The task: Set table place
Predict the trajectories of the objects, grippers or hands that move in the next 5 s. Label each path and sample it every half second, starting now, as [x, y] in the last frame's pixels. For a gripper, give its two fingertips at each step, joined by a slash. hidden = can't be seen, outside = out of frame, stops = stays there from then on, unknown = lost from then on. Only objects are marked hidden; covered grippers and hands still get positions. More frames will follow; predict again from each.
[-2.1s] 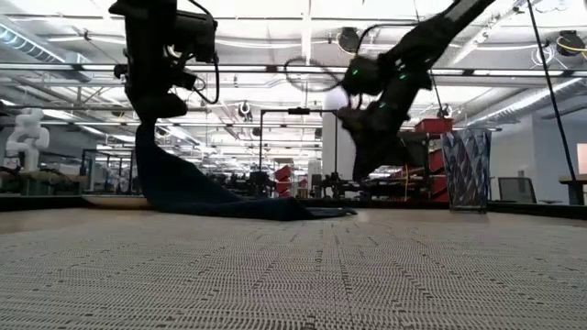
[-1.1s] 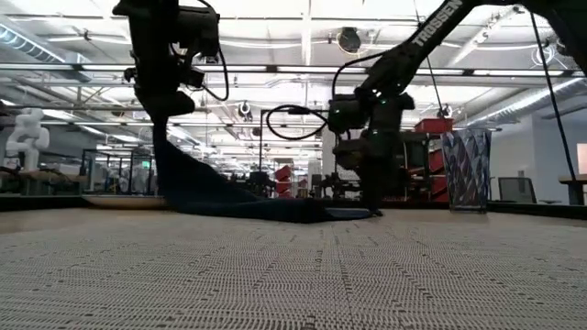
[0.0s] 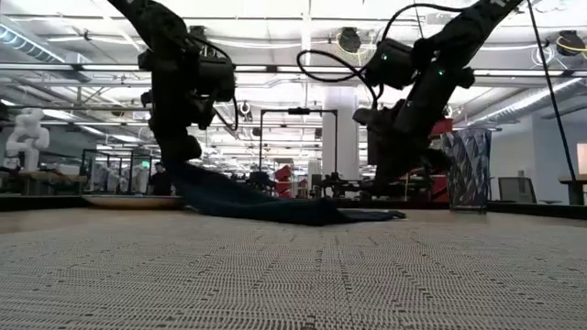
dark blue cloth napkin: [260, 204] [260, 205] [256, 202] [268, 208] [275, 209] [297, 211] [298, 211] [303, 211] [325, 211] [346, 212] [369, 214]
left gripper: [172, 172]/[176, 171] [191, 166]/[195, 164] [228, 115]/[233, 113] [237, 130]/[242, 129] [238, 135]/[243, 133] [239, 135]/[244, 133] [242, 136]/[247, 135] [243, 148]/[247, 146] [246, 154]/[250, 152] [249, 159]/[253, 158] [254, 165]/[258, 163]
right gripper: [374, 190]/[379, 192] [374, 190]/[379, 192] [382, 194]/[386, 196] [387, 198]/[392, 200] [396, 210]/[401, 211] [411, 206]/[417, 207] [404, 193]/[409, 194] [396, 184]/[402, 186] [411, 198]/[417, 199] [427, 211]/[433, 212] [417, 176]/[423, 178]

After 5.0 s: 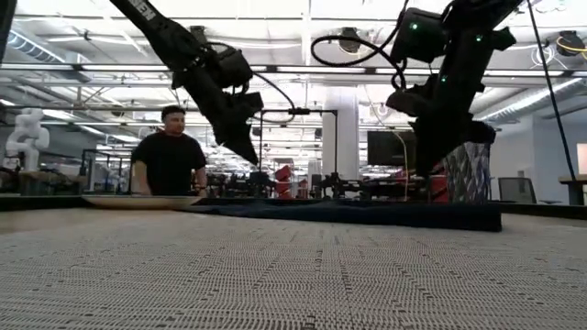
left gripper: [254, 165]/[258, 163] [238, 183]/[242, 181] [224, 197]/[229, 197] [207, 194]/[217, 194] [212, 167]/[233, 164] [250, 170]/[256, 169] [241, 188]/[247, 187] [236, 194]/[243, 193] [234, 200]/[241, 199] [238, 199]/[245, 198] [247, 187]/[252, 185]
right gripper: [417, 176]/[423, 178] [421, 176]/[425, 177] [421, 176]/[426, 177] [428, 178]/[434, 179] [438, 181]/[444, 183] [419, 173]/[424, 175] [407, 165]/[413, 167] [404, 162]/[409, 164] stops

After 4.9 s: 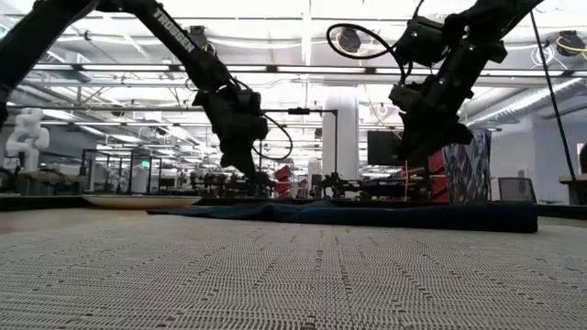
dark blue cloth napkin: [376, 215] [376, 215] [376, 215] [371, 214] [345, 209] [334, 206] [334, 206] [334, 206] [332, 206] [323, 206] [330, 208]
left gripper: [251, 183]/[256, 182] [230, 202]/[238, 201] [234, 204]/[241, 204] [236, 197]/[242, 196] [244, 170]/[249, 169] [243, 159]/[247, 159] [236, 162]/[240, 161] [236, 162]/[241, 161] [232, 164]/[237, 164] [221, 169]/[225, 168] [226, 171]/[231, 170]
right gripper: [401, 161]/[406, 163] [402, 162]/[407, 164] [402, 162]/[407, 164] [402, 162]/[407, 164] [402, 162]/[407, 164] [427, 190]/[435, 192] [439, 195]/[448, 197] [451, 206]/[458, 207] [453, 208]/[460, 209] [453, 208]/[460, 209] [446, 205]/[452, 206]

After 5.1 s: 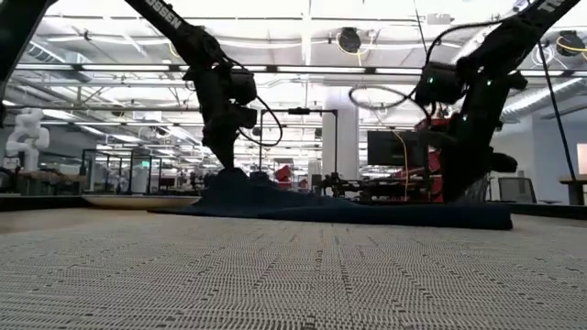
dark blue cloth napkin: [332, 208] [346, 211] [349, 212] [349, 212] [353, 211] [359, 209] [368, 209] [381, 211] [385, 214] stops
left gripper: [228, 171]/[233, 171] [227, 172]/[232, 171] [198, 196]/[203, 195] [184, 209]/[189, 209] [182, 211]/[187, 211] [189, 207]/[193, 207] [214, 192]/[219, 191] [217, 188]/[222, 187] [215, 190]/[220, 189] [204, 199]/[209, 198] [192, 207]/[198, 206]
right gripper: [444, 204]/[450, 205] [442, 188]/[451, 192] [451, 196]/[461, 201] [452, 205]/[462, 209] [445, 201]/[451, 203] [452, 193]/[458, 194] [460, 193]/[466, 194] [481, 199]/[487, 200] [488, 204]/[493, 205] [473, 200]/[479, 201] [459, 195]/[465, 196]

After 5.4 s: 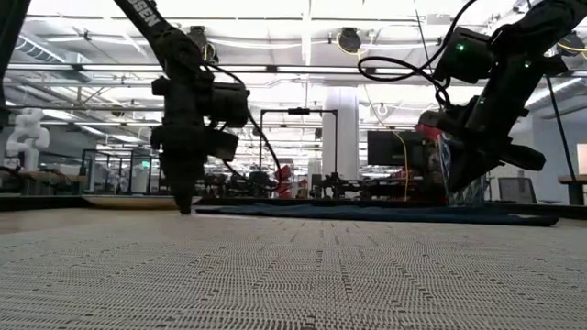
dark blue cloth napkin: [387, 214] [381, 214] [354, 214] [347, 214] [347, 214] [347, 214] [347, 214] [347, 214] [350, 214] [381, 212] [394, 214]
left gripper: [183, 214]/[189, 214] [234, 190]/[238, 188] [204, 209]/[209, 208] [221, 184]/[226, 182] [221, 184]/[226, 182] [221, 184]/[226, 182] [219, 186]/[224, 184] [218, 187]/[222, 186] [210, 194]/[215, 192] stops
right gripper: [448, 192]/[453, 192] [446, 191]/[451, 192] [443, 190]/[449, 192] [427, 187]/[437, 193] [440, 204]/[454, 207] [441, 206]/[447, 208] [442, 206]/[450, 208] [440, 207]/[457, 209] [444, 206]/[451, 207] [452, 192]/[459, 193] [478, 201]/[484, 202]

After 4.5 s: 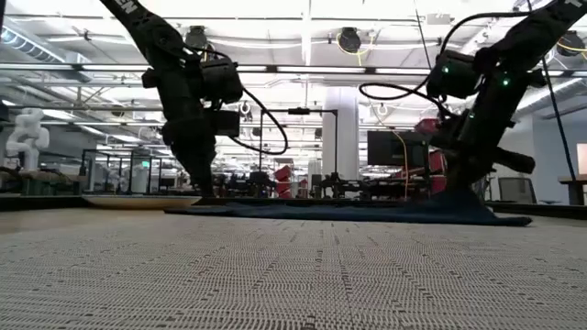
dark blue cloth napkin: [381, 212] [394, 214] [396, 214] [396, 214] [396, 213] [394, 213] [371, 211] [321, 207] [326, 203] [346, 201] [363, 201]
left gripper: [208, 199]/[213, 197] [209, 199]/[214, 197] [204, 197]/[212, 199] [191, 208]/[202, 214] [200, 209]/[211, 214] [207, 209]/[213, 210] [204, 187]/[208, 185] [190, 165]/[194, 163] [222, 138]/[226, 136] [292, 129]/[295, 127] [349, 131]/[352, 128]
right gripper: [452, 192]/[459, 193] [478, 201]/[484, 202] [432, 184]/[452, 196] [408, 176]/[439, 191] [394, 162]/[422, 180] [387, 156]/[409, 173] [389, 157]/[409, 173] [387, 156]/[407, 172] [377, 147]/[395, 163] [375, 135]/[390, 153] [377, 127]/[390, 148]

